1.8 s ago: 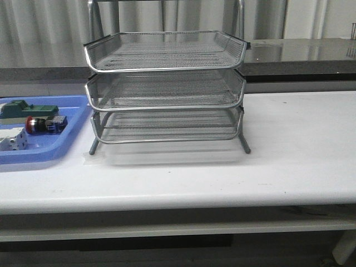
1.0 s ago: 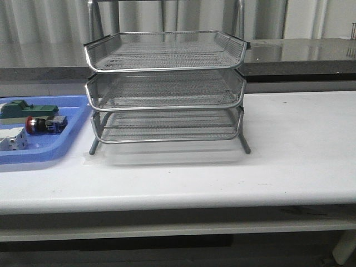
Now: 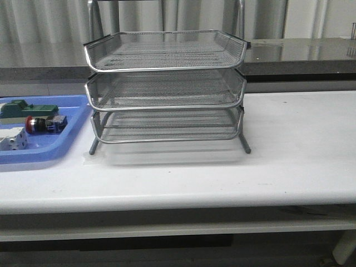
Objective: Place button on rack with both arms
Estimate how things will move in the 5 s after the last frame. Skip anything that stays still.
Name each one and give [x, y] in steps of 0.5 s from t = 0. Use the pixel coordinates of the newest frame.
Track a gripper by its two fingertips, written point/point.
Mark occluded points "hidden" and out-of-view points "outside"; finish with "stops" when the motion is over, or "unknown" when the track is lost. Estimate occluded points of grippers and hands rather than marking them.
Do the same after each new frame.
robot's right gripper: outside outside outside [329, 48]/outside [276, 79]/[300, 108] [244, 88]/[261, 117] [234, 82]/[249, 109] [226, 86]/[240, 112] [223, 96]/[231, 111] [224, 100]/[227, 106] [229, 114]/[232, 120]

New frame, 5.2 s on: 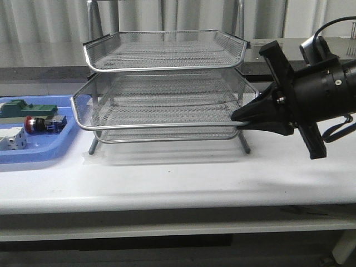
silver mesh rack tray: [165, 99] [165, 106] stops
robot's right gripper: [235, 119]/[238, 126] [244, 129]/[248, 137] [238, 123]/[253, 150] [261, 121]/[283, 147] [345, 87]/outside outside outside stops

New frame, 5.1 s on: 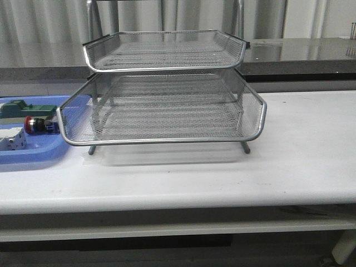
red-capped push button: [46, 125] [46, 125] [46, 125] [46, 125] [46, 125] [46, 125] [46, 125] [46, 125] [46, 125] [43, 121] [35, 96]
robot's left gripper: outside outside outside outside outside/[4, 35] [18, 64]/[40, 76] [34, 92]/[51, 106] [41, 107]/[55, 121] [46, 117]/[58, 132] [47, 122]/[54, 130] [44, 98]/[50, 104]

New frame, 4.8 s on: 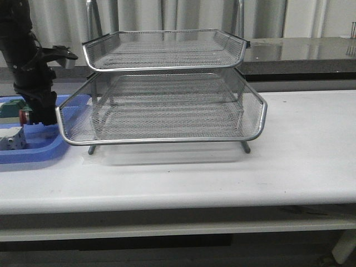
red-capped push button: [40, 116] [27, 66] [15, 17] hidden hidden [134, 63] [154, 91] [161, 113] [163, 117] stops
robot's left gripper: [44, 116]/[50, 122] [40, 76]/[47, 82] [15, 13]/[24, 19] outside outside [149, 59]/[158, 65] [169, 92]/[177, 100] [168, 91]/[182, 102] [166, 81]/[181, 91] [83, 3]/[102, 4] outside

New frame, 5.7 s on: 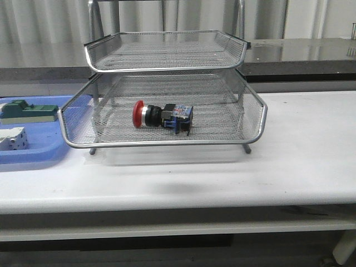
silver mesh rack tray: [164, 109] [164, 109] [164, 109] [164, 109] [164, 109] [164, 109] [164, 109] [164, 109] [165, 97] [165, 91] [166, 89]
red-capped push button: [163, 117] [163, 117] [163, 117] [163, 117] [163, 117] [163, 117] [163, 117] [163, 117] [165, 102] [166, 93] [166, 91]
robot's right gripper: outside outside outside outside outside [322, 116]/[322, 116] [235, 185]/[235, 185] [208, 177]/[208, 177] [180, 150]/[180, 150] [175, 128]/[175, 128] [178, 138]/[178, 138]

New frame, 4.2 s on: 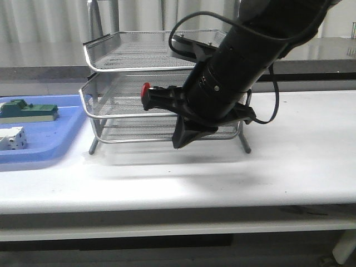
robot's right gripper: [175, 143]/[175, 143] [176, 127]/[176, 127] [184, 122]/[184, 122] [255, 64]/[255, 64] outside outside outside outside outside outside outside

